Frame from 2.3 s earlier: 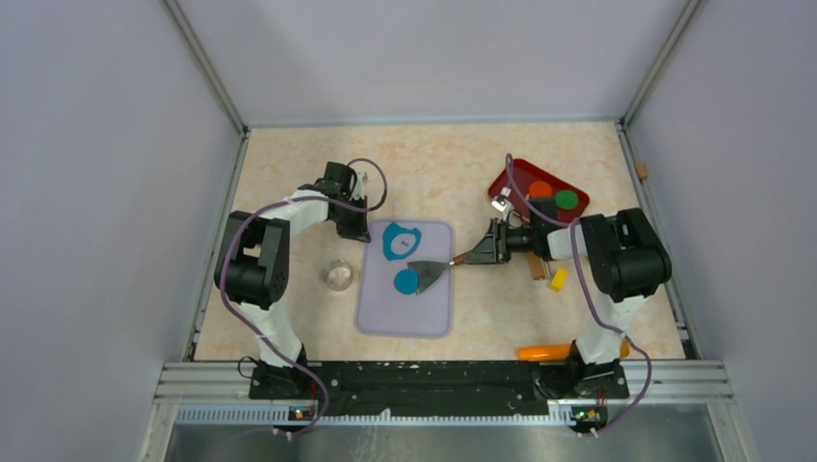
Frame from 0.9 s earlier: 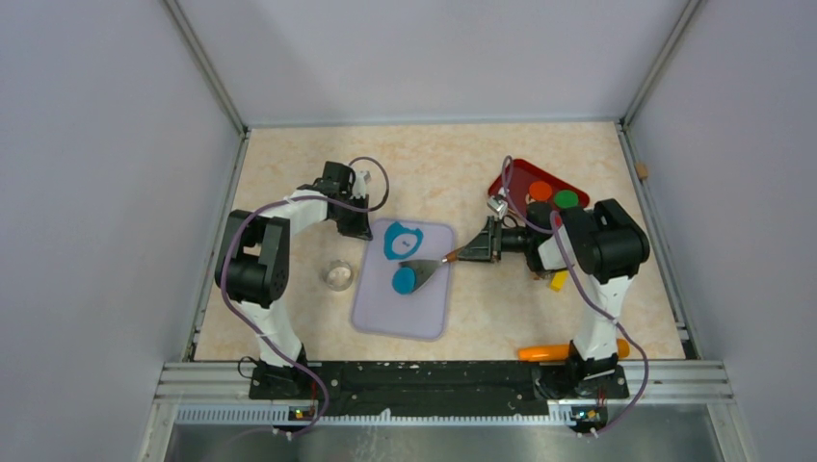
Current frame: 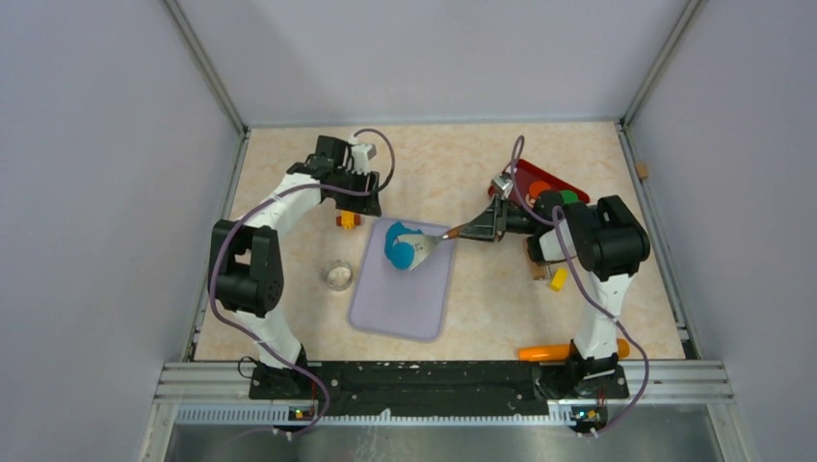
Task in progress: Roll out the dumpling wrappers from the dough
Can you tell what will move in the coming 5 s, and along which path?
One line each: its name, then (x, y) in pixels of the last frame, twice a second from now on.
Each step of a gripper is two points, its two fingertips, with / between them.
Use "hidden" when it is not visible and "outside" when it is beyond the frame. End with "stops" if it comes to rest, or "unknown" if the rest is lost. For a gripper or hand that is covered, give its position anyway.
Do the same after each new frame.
blue dough disc: (402, 254) (430, 222) (462, 191) (497, 183) (512, 188) (519, 194) (524, 200) (527, 203) stops
metal spatula with wooden handle: (433, 243) (462, 215) (495, 189) (534, 186) (548, 192) (555, 197) (559, 203) stops
robot's left gripper: (365, 211)/(380, 214) (356, 188)/(374, 195) (355, 186)/(373, 194) (358, 189)/(376, 197) (361, 190)/(378, 197) (361, 196)/(379, 203) (362, 199)/(380, 205) (363, 199)/(380, 205) (365, 199)/(383, 205) stops
robot's right gripper: (459, 230)/(459, 232) (487, 198)/(487, 200) (521, 186)/(521, 189) (561, 183)/(561, 185) (571, 193)/(572, 196) (576, 198)/(577, 202) (579, 205)/(581, 209) (579, 212)/(581, 216) (582, 210)/(585, 214) (577, 197)/(581, 200) (579, 193)/(584, 196)

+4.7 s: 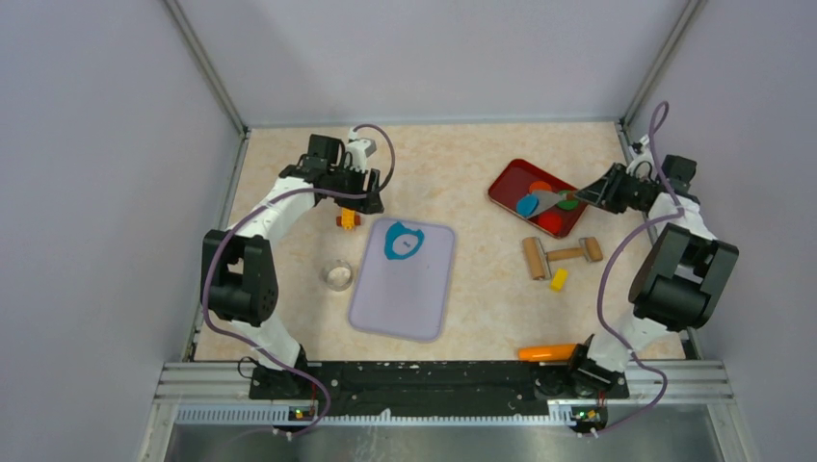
metal spatula with wooden handle: (562, 200) (562, 199) (559, 192) (564, 189) (572, 176) (519, 161) (472, 164) (456, 175) (412, 203) (344, 245) (298, 273)
robot's left gripper: (365, 204)/(383, 209) (366, 205)/(384, 211) (367, 205)/(385, 210) (367, 204)/(385, 209) (368, 203)/(386, 208) (371, 161)/(389, 179) (452, 168)/(461, 198) (461, 174)/(464, 183) (406, 189)/(408, 193) (292, 248)/(297, 248) (288, 261)/(304, 258)
robot's right gripper: (577, 195)/(582, 198) (578, 193)/(583, 196) (567, 186)/(573, 187) (572, 181)/(579, 180) (582, 168)/(589, 166) (540, 153)/(545, 151) (475, 161)/(477, 159) (469, 168)/(471, 167) (486, 173)/(497, 174) (524, 195)/(550, 195) (546, 194)/(581, 195)

